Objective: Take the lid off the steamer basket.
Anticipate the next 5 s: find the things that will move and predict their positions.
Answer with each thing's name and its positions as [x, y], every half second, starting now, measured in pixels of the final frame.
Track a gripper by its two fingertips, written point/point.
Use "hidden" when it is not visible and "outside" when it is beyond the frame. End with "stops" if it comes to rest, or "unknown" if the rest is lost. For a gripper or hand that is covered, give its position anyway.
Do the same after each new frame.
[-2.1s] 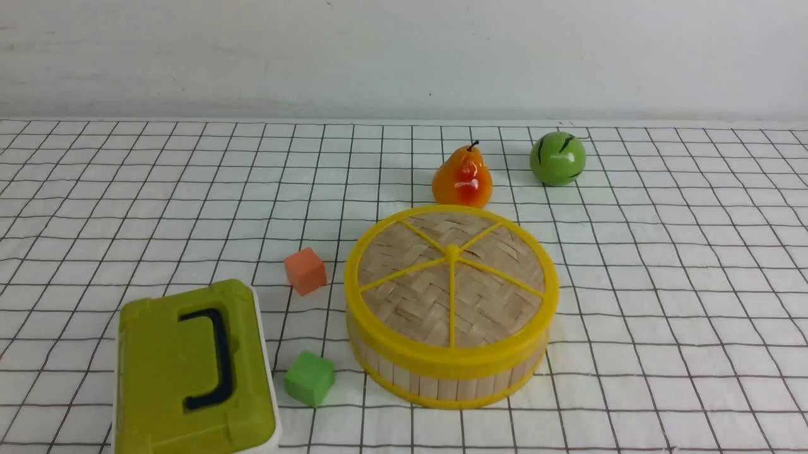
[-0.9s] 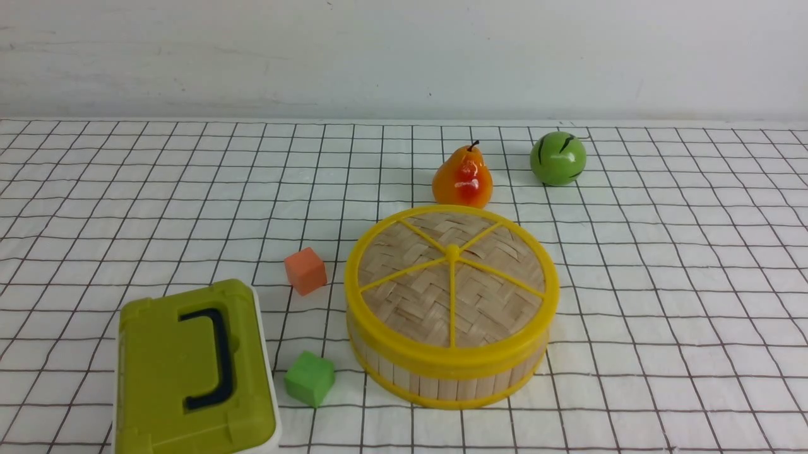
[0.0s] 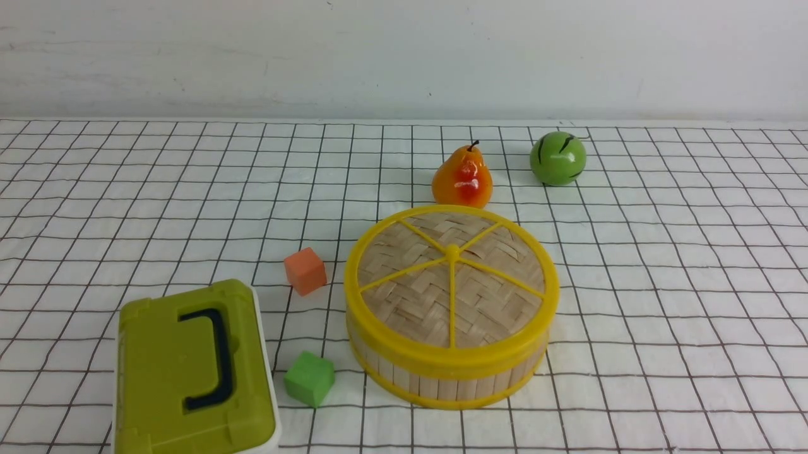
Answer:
woven steamer lid with yellow rim: [452, 286] [452, 286] [452, 286] [452, 286] [452, 286] [452, 286] [452, 286] [452, 286] [543, 253] [635, 220] [683, 281]
bamboo steamer basket: [451, 311] [451, 311] [451, 311] [451, 311] [451, 311] [451, 311] [451, 311] [451, 311] [458, 313] [466, 315] [468, 315]
robot's right gripper: outside outside outside [802, 222]/[803, 222] [631, 249]/[632, 247] [500, 230]/[532, 210] [447, 243]/[482, 223] [434, 256]/[456, 243] [462, 224]/[472, 217] [555, 144]/[566, 138] [675, 238]/[687, 236]

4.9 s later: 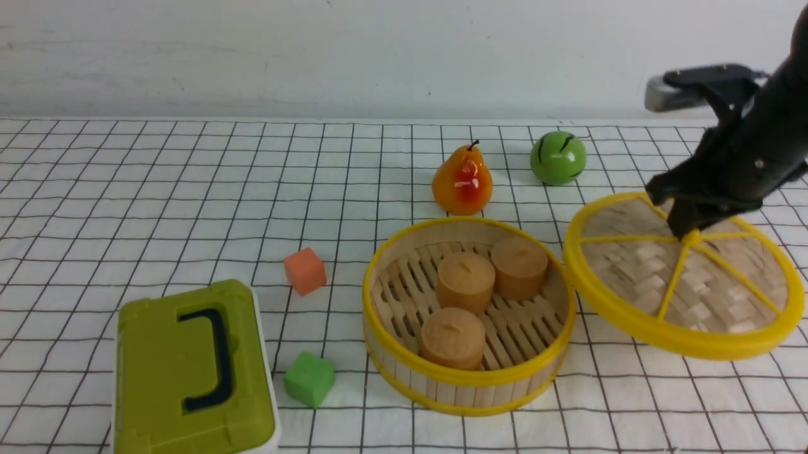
woven steamer lid with yellow rim: [684, 275] [679, 303] [674, 332] stops
robot's right gripper: [672, 223]/[684, 221] [670, 259]/[673, 259] [682, 253]/[684, 253] [770, 160]/[773, 159] outside outside outside outside outside stops

